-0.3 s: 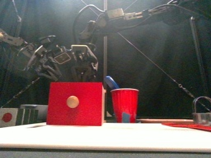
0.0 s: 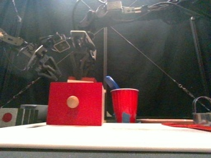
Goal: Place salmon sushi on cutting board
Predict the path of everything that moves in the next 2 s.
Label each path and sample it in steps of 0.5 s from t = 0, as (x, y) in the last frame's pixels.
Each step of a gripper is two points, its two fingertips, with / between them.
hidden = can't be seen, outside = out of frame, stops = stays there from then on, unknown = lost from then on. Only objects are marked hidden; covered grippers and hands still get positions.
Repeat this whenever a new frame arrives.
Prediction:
salmon sushi toy: (82, 84) (94, 66) (116, 55) (138, 68) (141, 86)
left gripper: (56, 80)/(61, 76) (57, 80)/(62, 75) (59, 78)/(63, 73) (61, 75)/(65, 70) (61, 75)/(66, 70)
right gripper: (78, 81)/(84, 80) (89, 62)/(97, 62) (110, 52)/(119, 51) (131, 65)/(143, 63) (132, 82)/(148, 80)

